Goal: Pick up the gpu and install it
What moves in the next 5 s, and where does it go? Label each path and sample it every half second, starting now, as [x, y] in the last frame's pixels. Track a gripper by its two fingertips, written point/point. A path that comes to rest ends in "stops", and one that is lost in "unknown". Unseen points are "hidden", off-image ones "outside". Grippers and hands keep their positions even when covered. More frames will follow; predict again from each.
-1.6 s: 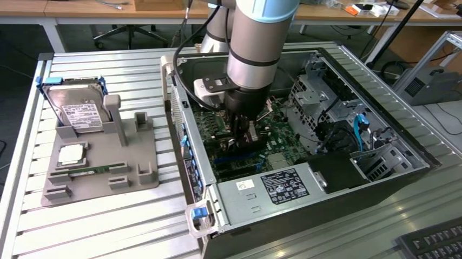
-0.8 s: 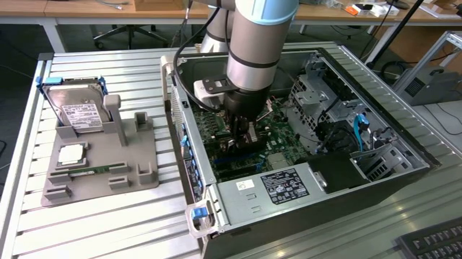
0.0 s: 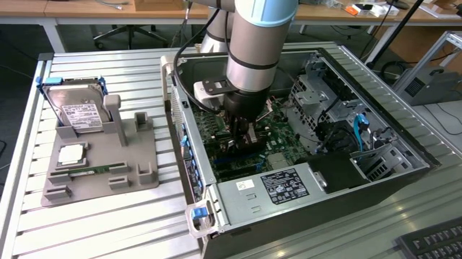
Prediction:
gripper: [232, 143]/[235, 149] [232, 143]/[235, 149] [232, 144]/[235, 150] [232, 143]/[235, 150] [232, 142]/[236, 151] [232, 141]/[236, 150] [233, 136]/[237, 145] [236, 135]/[236, 135] [256, 132]/[256, 132] [250, 133]/[250, 133] [240, 134]/[240, 135]

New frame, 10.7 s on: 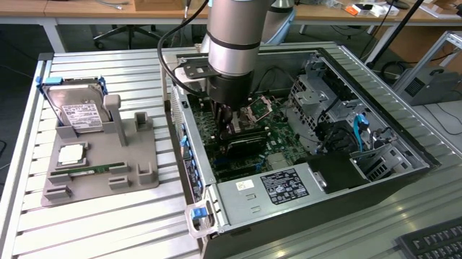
gripper: [221, 142]/[221, 142] [221, 142]/[221, 142] [222, 137]/[222, 138] [224, 136]/[224, 136] [230, 135]/[230, 135] [235, 134]/[235, 134] [237, 135]/[237, 135] [240, 135]/[240, 135] [244, 134]/[245, 134] [250, 133]/[250, 133] [253, 132]/[253, 133]

